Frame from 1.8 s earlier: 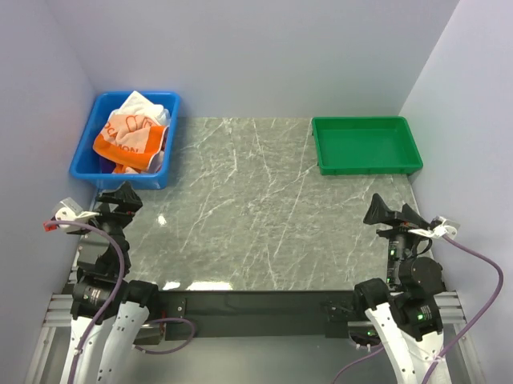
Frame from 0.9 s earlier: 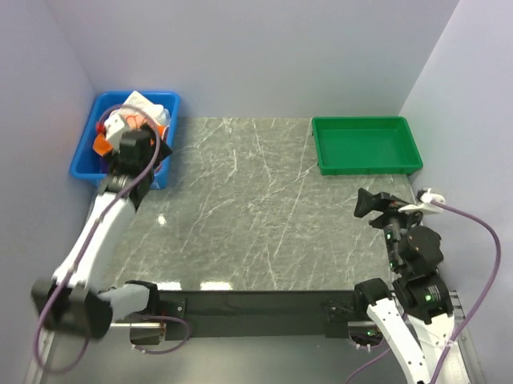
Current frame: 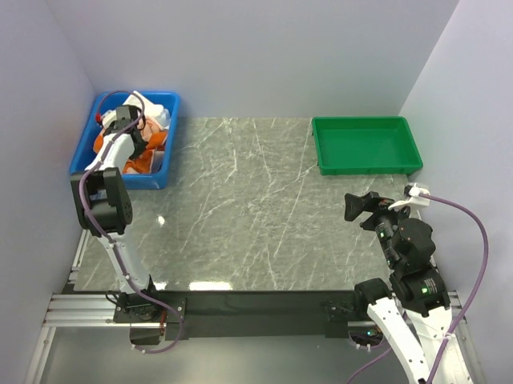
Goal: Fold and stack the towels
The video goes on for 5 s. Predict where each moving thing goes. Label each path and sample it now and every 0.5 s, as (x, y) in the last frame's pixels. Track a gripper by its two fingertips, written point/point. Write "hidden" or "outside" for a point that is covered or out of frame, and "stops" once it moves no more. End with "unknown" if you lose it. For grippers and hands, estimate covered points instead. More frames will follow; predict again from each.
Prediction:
orange Doraemon towel: (131, 145) (123, 127) (179, 160) (237, 194) (261, 209) (261, 211) (262, 211) (263, 211) (255, 207) (253, 197) (230, 177)
robot's left gripper: (137, 154)/(137, 154) (107, 105)/(108, 105) (137, 72)/(137, 71) (236, 142)/(239, 142) (224, 187)/(248, 184) (188, 207)/(209, 199) (204, 221)/(222, 213) (224, 221)/(231, 218) (210, 214)/(210, 214) (170, 185)/(170, 185) (145, 190)/(145, 190)
robot's right gripper: (347, 193)/(373, 198) (342, 192)/(368, 197) (337, 191)/(362, 195) (322, 193)/(346, 195) (276, 223)/(299, 215) (231, 237)/(248, 225) (243, 238)/(250, 234) (256, 235)/(257, 234) (298, 206)/(298, 206) (340, 163)/(340, 163) (295, 84)/(295, 84)

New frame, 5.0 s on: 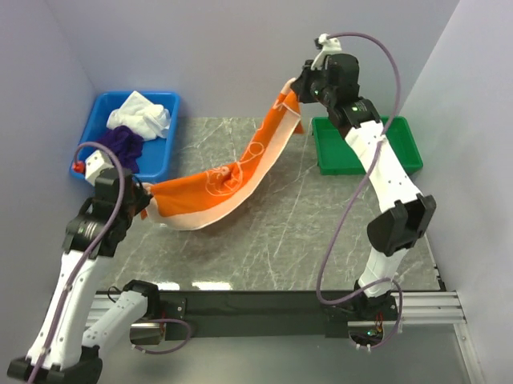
orange Doraemon towel: (228, 176) (234, 186) (236, 189) (236, 189) (236, 189) (236, 190) (235, 195) (234, 199) (233, 200) (247, 200) (258, 200)
robot's left gripper: (144, 191)/(144, 191) (179, 242)/(191, 231) (170, 216)/(189, 205) (179, 220)/(196, 212) (186, 210)/(201, 203) (185, 219)/(195, 213) (177, 230)/(186, 221) (177, 239)/(192, 225) (177, 217)/(192, 207) (189, 202)/(204, 194) (219, 192)/(232, 186)
robot's right gripper: (292, 85)/(292, 85) (303, 118)/(319, 118) (248, 179)/(258, 176) (251, 214)/(258, 213) (288, 205)/(296, 206) (265, 194)/(272, 195) (288, 181)/(296, 183) (283, 173)/(293, 174) (256, 215)/(265, 213) (279, 206)/(287, 206) (296, 198)/(305, 198)

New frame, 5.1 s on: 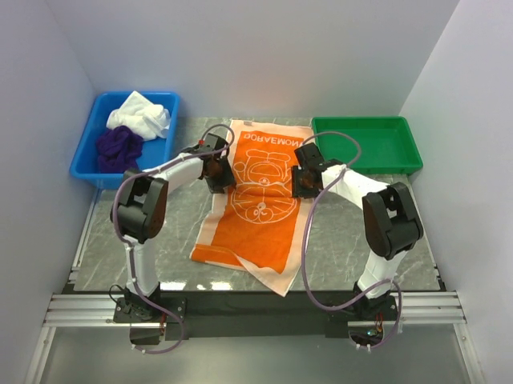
orange Doraemon towel: (258, 200) (257, 194) (253, 186) (253, 187) (252, 187) (252, 187) (252, 192) (250, 196) (250, 196) (251, 198) (252, 210)
robot's left gripper: (224, 192)/(235, 187) (216, 184)/(222, 180) (206, 170)/(222, 158) (146, 167)/(171, 152) (129, 199)/(156, 183) (130, 200)/(156, 183) (130, 200)/(156, 184) (136, 200)/(162, 185) (196, 203)/(220, 195) (210, 221)/(229, 214) (205, 247)/(225, 238)
robot's right gripper: (295, 197)/(304, 197) (283, 180)/(292, 180) (284, 167)/(297, 166) (236, 223)/(247, 215) (225, 233)/(232, 226) (230, 232)/(230, 232) (222, 270)/(223, 266) (247, 253)/(254, 244) (275, 233)/(289, 228) (276, 239)/(289, 233) (287, 257)/(301, 252)

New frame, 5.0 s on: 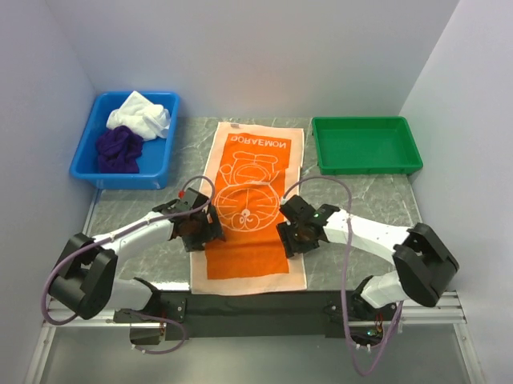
orange Doraemon towel: (252, 210) (251, 210) (249, 214) (246, 221) (246, 223) (245, 225) (245, 233) stops
robot's left gripper: (204, 248)/(225, 239) (216, 185)/(237, 178) (211, 192)/(228, 188) (204, 220)/(223, 215) (207, 178)/(225, 174) (205, 192)/(222, 187) (198, 218)/(220, 213) (182, 195)/(208, 191) (180, 196)/(205, 192) (181, 190)/(206, 186) (189, 170)/(206, 167)
robot's right gripper: (287, 256)/(301, 251) (271, 192)/(283, 191) (272, 201)/(282, 200) (277, 224)/(287, 221) (264, 171)/(274, 170) (270, 190)/(280, 189) (279, 214)/(290, 212) (280, 160)/(290, 156) (276, 168)/(284, 164) (277, 172)/(280, 170) (281, 173)/(281, 173)

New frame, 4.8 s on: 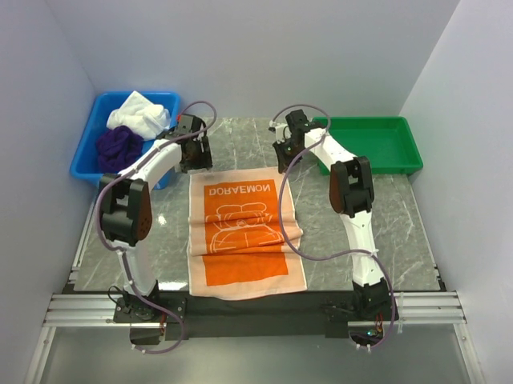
orange Doraemon towel: (245, 234) (246, 234) (246, 234) (246, 234) (246, 234) (246, 234) (248, 217) (250, 193) (251, 179) (251, 181) (252, 191)
robot's left gripper: (187, 172)/(207, 169) (189, 174)/(206, 172) (194, 171)/(207, 169) (195, 169)/(208, 168) (197, 171)/(206, 170) (204, 171)/(204, 171) (201, 142)/(201, 142) (200, 103)/(200, 103) (193, 83)/(193, 83) (194, 102)/(194, 102) (191, 113)/(191, 113)
robot's right gripper: (279, 172)/(279, 172) (287, 175)/(287, 175) (289, 175)/(289, 175) (289, 175)/(289, 175) (289, 175)/(289, 175) (289, 175)/(289, 175) (292, 144)/(292, 144) (299, 96)/(299, 96) (295, 77)/(295, 77) (291, 95)/(291, 95) (296, 108)/(296, 108)

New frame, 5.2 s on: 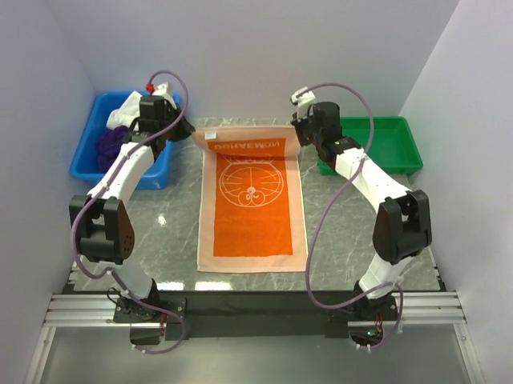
orange Doraemon towel: (252, 196) (252, 208) (252, 215) (252, 216) (253, 218) (255, 214) (256, 194) stops
robot's left gripper: (192, 128)/(192, 128) (192, 153)/(192, 153) (192, 177)/(192, 177) (192, 190)/(192, 190) (197, 216)/(197, 216) (202, 219)/(202, 219) (204, 195)/(204, 195) (202, 179)/(202, 179) (205, 183)/(205, 183) (202, 172)/(202, 172) (203, 204)/(203, 204)
robot's right gripper: (298, 129)/(298, 129) (301, 153)/(301, 153) (304, 174)/(304, 174) (304, 188)/(304, 188) (300, 208)/(300, 208) (299, 209)/(299, 209) (297, 182)/(297, 182) (301, 166)/(301, 166) (304, 176)/(304, 176) (310, 167)/(310, 167) (310, 197)/(310, 197)

